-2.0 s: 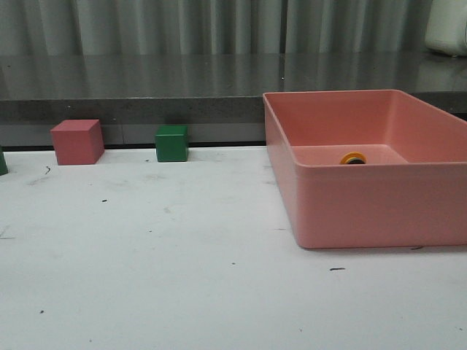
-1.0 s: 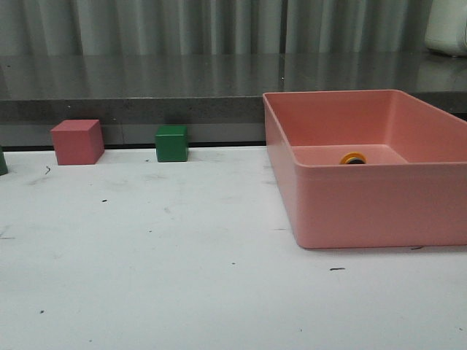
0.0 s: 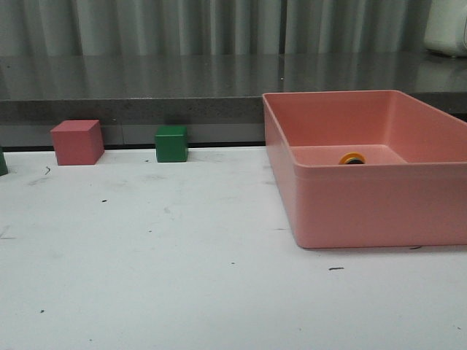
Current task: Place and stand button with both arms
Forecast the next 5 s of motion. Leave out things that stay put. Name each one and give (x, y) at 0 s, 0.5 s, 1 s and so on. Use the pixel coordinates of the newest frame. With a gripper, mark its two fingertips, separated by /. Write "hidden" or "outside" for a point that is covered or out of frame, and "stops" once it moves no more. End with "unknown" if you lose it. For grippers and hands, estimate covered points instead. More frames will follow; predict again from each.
yellow-capped push button: (360, 179) (360, 179) (360, 179) (360, 179) (360, 179) (360, 179) (366, 121) (261, 16) (126, 158) (146, 203) (152, 214)
robot's right gripper: outside outside outside (367, 79)/(423, 87) (335, 154)/(381, 160) (342, 182)/(373, 185) (344, 126)/(371, 130) (229, 11)/(261, 21) (102, 166)/(140, 169) (128, 208)/(161, 212) (124, 219)/(168, 223)

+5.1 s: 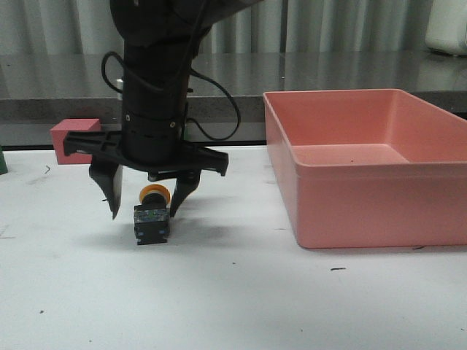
yellow-capped push button: (153, 214) (153, 214) (153, 214) (153, 214) (153, 214) (153, 214) (153, 214) (152, 214) (150, 200) (143, 125) (75, 50)
robot's left gripper: outside outside outside outside outside (67, 142)/(134, 131) (131, 214)/(187, 210) (134, 215)/(178, 213) (145, 215)/(166, 214) (153, 117)/(173, 116) (63, 31)/(88, 30)
robot's right gripper: (120, 209)/(165, 214) (151, 73)/(151, 73) outside outside outside outside stops

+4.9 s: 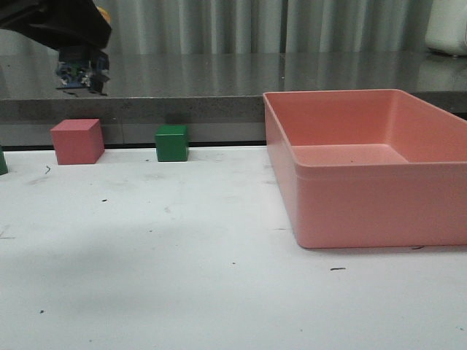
yellow-capped push button: (85, 52) (53, 51) (94, 98) (95, 134) (96, 170) (97, 198) stops
robot's left gripper: (83, 46)/(107, 44) (31, 27)/(56, 25) (91, 101)/(113, 102) (94, 176)/(115, 179) (94, 193)/(114, 197) (87, 193)/(120, 199) (82, 144)/(119, 149) (26, 59)/(70, 57) outside outside outside

